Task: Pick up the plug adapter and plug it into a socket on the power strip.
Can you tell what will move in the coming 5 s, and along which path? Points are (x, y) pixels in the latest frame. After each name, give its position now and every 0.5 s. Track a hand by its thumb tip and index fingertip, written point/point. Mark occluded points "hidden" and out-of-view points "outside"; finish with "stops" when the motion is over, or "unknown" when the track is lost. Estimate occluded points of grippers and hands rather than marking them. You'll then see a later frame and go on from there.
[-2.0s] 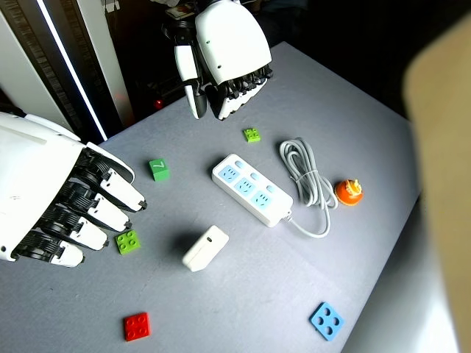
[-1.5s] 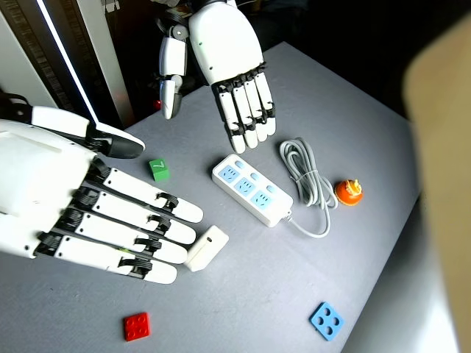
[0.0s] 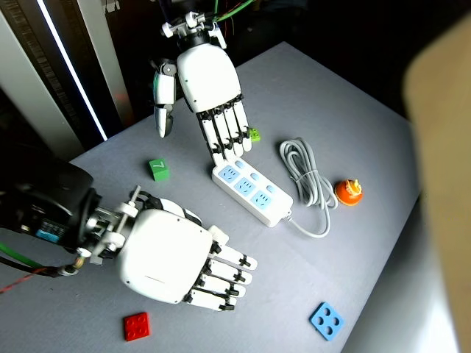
white plug adapter: (205, 249) (205, 249) (205, 249) (205, 249) (205, 247) (206, 246) hidden hidden hidden (255, 207) (257, 204)
left robot hand: (200, 224)/(255, 265) (201, 230)/(253, 268) (201, 232)/(253, 266) (199, 235)/(247, 263) (198, 237)/(228, 259) (209, 231)/(237, 253) (240, 204)/(266, 220) (261, 180)/(284, 189) (265, 182)/(286, 190) (256, 190)/(277, 198) (254, 190)/(276, 198)
right robot hand: (163, 137)/(220, 165) (158, 141)/(212, 171) (171, 152)/(224, 179) stops

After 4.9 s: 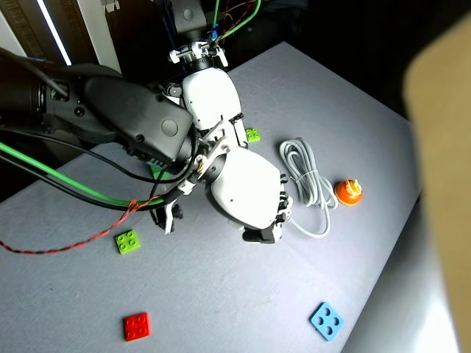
white plug adapter: (255, 208) (267, 185) (266, 191) (266, 192) (267, 193) (269, 192) (269, 190) (269, 191) (268, 195) stops
left robot hand: (252, 194)/(273, 202) (263, 174)/(286, 182) (263, 180)/(285, 188) (263, 181)/(285, 188) (264, 182)/(287, 190) (266, 181)/(289, 189) (266, 179)/(289, 188) (266, 180)/(289, 188) (265, 184)/(287, 192) stops

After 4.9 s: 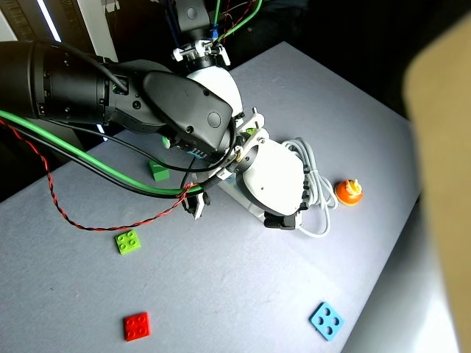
left robot hand: (263, 183)/(285, 191) (262, 182)/(284, 190) (260, 182)/(282, 189) (258, 184)/(280, 191) (257, 184)/(280, 192) (254, 182)/(286, 189) (253, 179)/(297, 186) (244, 166)/(301, 189) (195, 153)/(259, 194) (164, 157)/(212, 196) (162, 168)/(182, 201)
right robot hand: (169, 148)/(222, 177) (169, 147)/(222, 177) (168, 147)/(222, 176) (168, 146)/(222, 176) (168, 146)/(222, 176) (167, 145)/(222, 175) (168, 144)/(223, 174) (180, 142)/(233, 171) (197, 142)/(250, 168) (214, 140)/(255, 154) (231, 136)/(256, 136)

